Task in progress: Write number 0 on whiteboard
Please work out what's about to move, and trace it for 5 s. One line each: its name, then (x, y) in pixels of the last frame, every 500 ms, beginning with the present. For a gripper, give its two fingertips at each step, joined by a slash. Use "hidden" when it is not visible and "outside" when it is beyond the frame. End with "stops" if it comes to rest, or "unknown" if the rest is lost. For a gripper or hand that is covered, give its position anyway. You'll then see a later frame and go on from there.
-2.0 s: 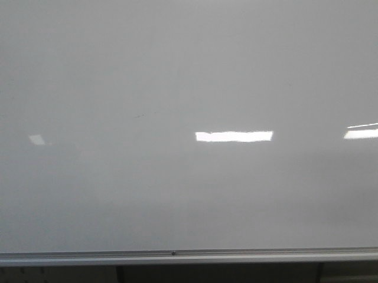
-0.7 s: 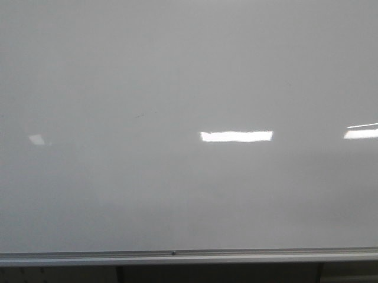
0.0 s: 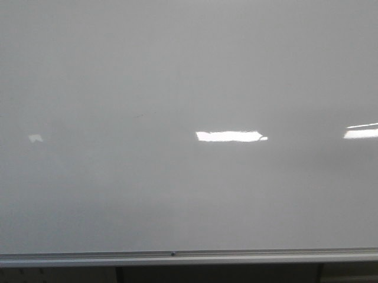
tape-wrapped whiteboard marker: hidden hidden hidden hidden hidden hidden hidden hidden (154, 103) (172, 106) (197, 110)
robot's left gripper: outside outside outside outside outside outside outside outside (93, 141)/(95, 142) (152, 184)/(151, 187) (152, 184)/(151, 187)
robot's right gripper: outside outside outside outside outside outside outside outside outside outside outside/(272, 47)

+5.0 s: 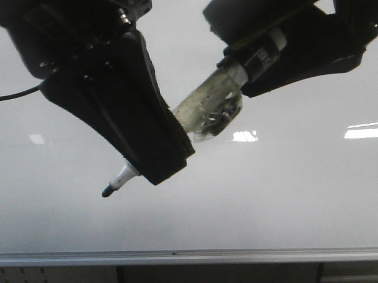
tape-wrapped whiteboard marker: (197, 110) (248, 119) (299, 127) (320, 116) (295, 72) (271, 29) (259, 25) (262, 46) (268, 36) (269, 10) (262, 4)
robot's left gripper: (152, 184)/(151, 187) (152, 184)/(151, 188) (164, 173)/(163, 187) (163, 178)/(163, 179) stops
robot's right gripper: outside/(271, 48) (255, 29)/(261, 48) (291, 71)/(297, 85) (331, 39)/(345, 42) outside outside outside (272, 4)/(284, 5) outside outside outside

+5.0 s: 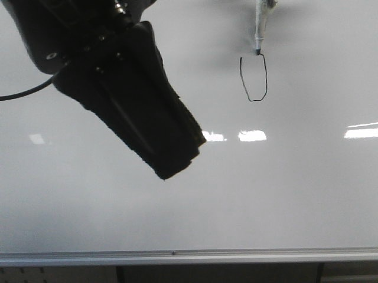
tape-wrapped whiteboard marker: (262, 4) (245, 16) (247, 23) (249, 29) (251, 36) (249, 34) (242, 38) (184, 72) (20, 72) hidden hidden
robot's left gripper: (163, 179)/(163, 179) (163, 179)/(163, 179) (163, 179)/(163, 179) (172, 169)/(174, 176) (226, 129)/(248, 117) (229, 129)/(239, 123) (222, 135)/(225, 134) (171, 148)/(172, 150) (7, 118)/(13, 119) outside outside
robot's right gripper: outside outside outside outside/(333, 4) outside outside outside outside outside stops

